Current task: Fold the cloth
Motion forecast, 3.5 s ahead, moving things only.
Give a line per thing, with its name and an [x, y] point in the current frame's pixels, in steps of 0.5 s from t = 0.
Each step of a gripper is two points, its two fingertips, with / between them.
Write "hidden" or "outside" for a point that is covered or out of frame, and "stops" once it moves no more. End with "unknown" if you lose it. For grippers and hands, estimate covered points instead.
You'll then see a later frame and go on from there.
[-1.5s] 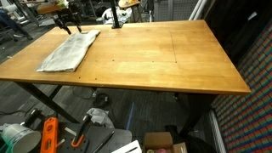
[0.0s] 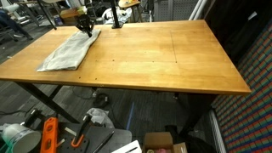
gripper: [92, 37]/[91, 37] [92, 37]/[91, 37] [97, 30]/[89, 32] [97, 24]/[83, 26] [91, 23]/[74, 24] [84, 16]/[66, 18] stops

